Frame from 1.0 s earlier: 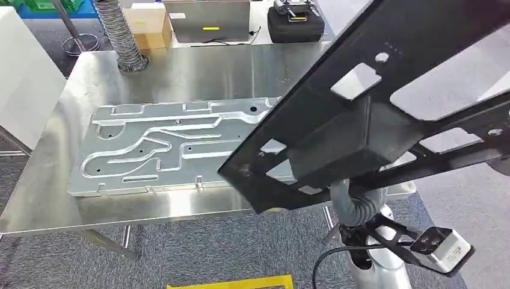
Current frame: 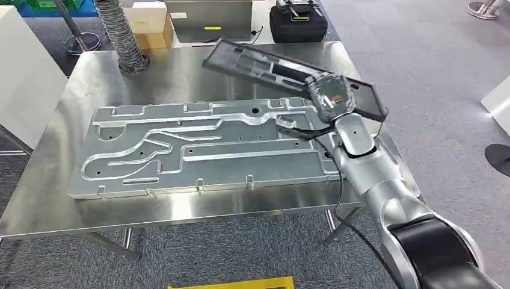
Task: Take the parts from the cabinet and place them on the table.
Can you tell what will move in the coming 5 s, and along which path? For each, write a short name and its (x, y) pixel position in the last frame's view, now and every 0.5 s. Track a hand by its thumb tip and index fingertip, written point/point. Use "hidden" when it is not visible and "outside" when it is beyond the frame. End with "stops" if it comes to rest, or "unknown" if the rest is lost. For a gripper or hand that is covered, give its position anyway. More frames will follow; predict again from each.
black plastic frame: (293, 78) (243, 125) (241, 150) (243, 154) (257, 154) (258, 153) (258, 152) (253, 145) (257, 127) (246, 107) (245, 87)
right robot hand: (309, 89)/(308, 77) (258, 132)/(254, 122) (258, 155)/(253, 147) (261, 160)/(253, 148) (257, 157)/(241, 133) outside outside outside outside outside outside

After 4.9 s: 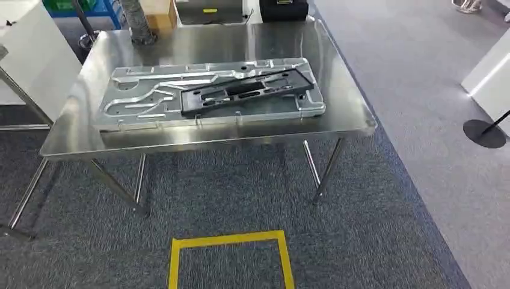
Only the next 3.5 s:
black plastic frame: (246, 91) (238, 73) (244, 57) (242, 43) (241, 33) (244, 29) (241, 28) (245, 26)

